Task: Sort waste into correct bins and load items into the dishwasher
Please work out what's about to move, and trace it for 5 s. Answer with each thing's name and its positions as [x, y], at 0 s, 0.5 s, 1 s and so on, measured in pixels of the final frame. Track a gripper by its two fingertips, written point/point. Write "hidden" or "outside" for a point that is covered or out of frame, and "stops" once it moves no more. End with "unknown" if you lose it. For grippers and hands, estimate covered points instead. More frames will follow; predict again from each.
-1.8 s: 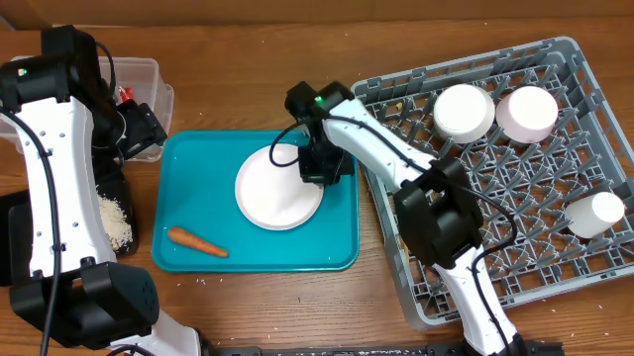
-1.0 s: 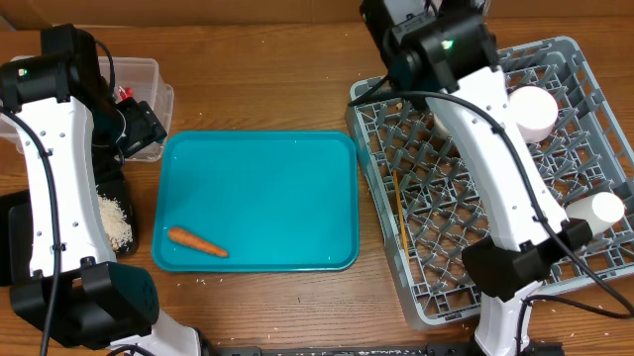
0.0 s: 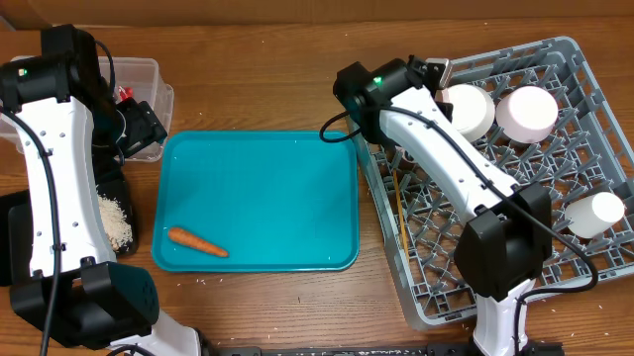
pale pink plate: [422, 115] [407, 116] [414, 116] stops
orange carrot: [196, 241] [196, 241] [196, 241] [196, 241] [196, 241] [196, 241] [197, 241] [202, 238] [212, 226] [244, 184] [275, 141]
robot's left gripper: [122, 167]/[161, 142] [122, 166]/[162, 141] [124, 173]/[164, 148] [161, 193]/[206, 172] [178, 238]/[222, 218] [186, 236]/[221, 213] [182, 249]/[216, 224] [193, 239]/[210, 225] [197, 230]/[205, 224] [228, 146]/[236, 142] [268, 130]/[277, 127]
robot's right gripper: [449, 127]/[449, 127] [378, 147]/[425, 145] [340, 128]/[397, 124] [478, 110]/[537, 133] [513, 130]/[570, 155] stops

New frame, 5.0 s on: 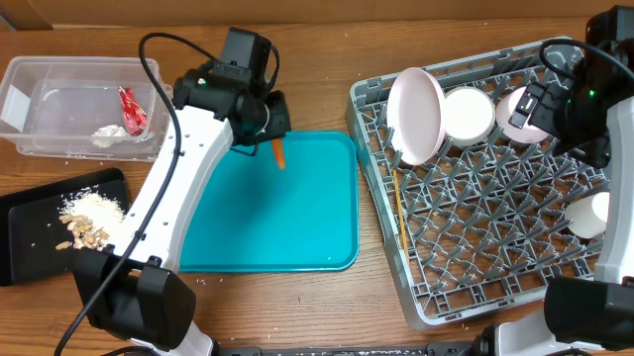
orange carrot: [275, 141] [161, 177] [55, 212] [66, 225] [74, 235] [77, 239] [75, 237] hidden [75, 237] stops
robot's left gripper: [268, 130]/[277, 127] [134, 157]/[143, 151] [37, 212]/[42, 203] [56, 227]/[60, 218] [72, 244]/[82, 227] [57, 217]/[76, 188] [164, 189]/[211, 175] [153, 219]/[206, 208] [129, 261]/[195, 253] [136, 279]/[200, 271] [137, 280]/[201, 271]
robot's right gripper: [512, 131]/[569, 155] [513, 131]/[570, 155] [513, 131]/[570, 155] [513, 133]/[570, 157] [513, 134]/[570, 158] [509, 131]/[564, 155] [432, 130]/[482, 133] [446, 138]/[504, 141] [466, 216]/[525, 215] [465, 229]/[524, 228] [478, 236]/[538, 234]

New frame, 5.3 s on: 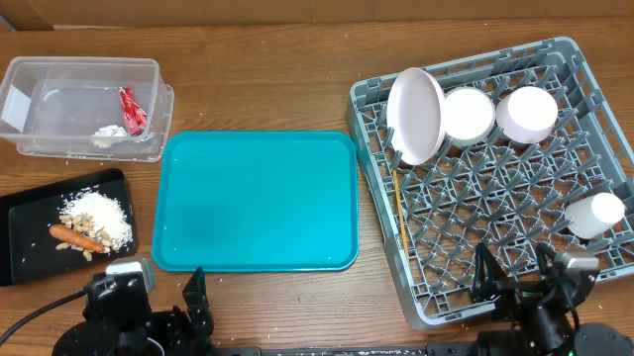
robot's left gripper: [137, 280]/[201, 271] [137, 280]/[201, 271] [137, 280]/[201, 271] [137, 280]/[201, 271] [137, 280]/[201, 271] [137, 280]/[201, 271] [146, 257]/[204, 247] [156, 211]/[208, 204] [161, 213]/[213, 207] stops
robot's right gripper: [476, 250]/[534, 246] [462, 205]/[520, 197] [455, 204]/[509, 197] stops

